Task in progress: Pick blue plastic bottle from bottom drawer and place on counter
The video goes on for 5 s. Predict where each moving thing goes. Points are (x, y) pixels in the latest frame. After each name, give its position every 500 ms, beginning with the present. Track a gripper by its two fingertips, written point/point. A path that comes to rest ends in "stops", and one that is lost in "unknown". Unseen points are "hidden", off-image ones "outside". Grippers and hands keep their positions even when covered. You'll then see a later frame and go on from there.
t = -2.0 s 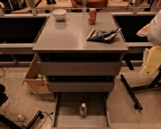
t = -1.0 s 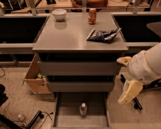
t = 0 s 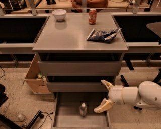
robot gripper: (94, 111)/(101, 81) (93, 103)/(104, 77) (93, 101)/(106, 76) (95, 106)/(106, 83) (96, 110)/(105, 87) (96, 112)/(103, 89) (92, 114)/(98, 91) (86, 117)/(90, 94) (83, 116)/(87, 95) (81, 115)/(84, 97) (80, 113)/(82, 101)

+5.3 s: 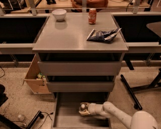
clear plastic bottle with white cap: (83, 110) (84, 108) (86, 103) (93, 101) (91, 104) (87, 100) (86, 93) (87, 83) (98, 67) (99, 56) (98, 48)
robot gripper: (79, 112)/(81, 104) (80, 110)/(82, 102) (83, 105)/(84, 97) (88, 104)/(90, 95) (85, 106)/(88, 96) (79, 105)/(82, 91) (78, 97)/(81, 83) (78, 87)/(82, 72) (90, 67)/(93, 56) (91, 55)/(95, 45) (90, 46)/(94, 37)

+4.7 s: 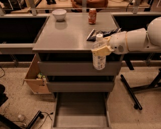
clear plastic bottle with white cap: (99, 52) (97, 46) (95, 39) (84, 26) (73, 13) (70, 14) (67, 21) (65, 22) stops
robot gripper: (92, 50)/(96, 42) (90, 44)/(93, 35) (88, 37)/(91, 28) (76, 23)/(80, 16) (65, 9)/(69, 3) (63, 9)/(66, 4) (60, 16)/(64, 11) (57, 18)/(62, 11) (56, 19)/(62, 10) (55, 21)/(63, 8) (55, 21)/(65, 6)

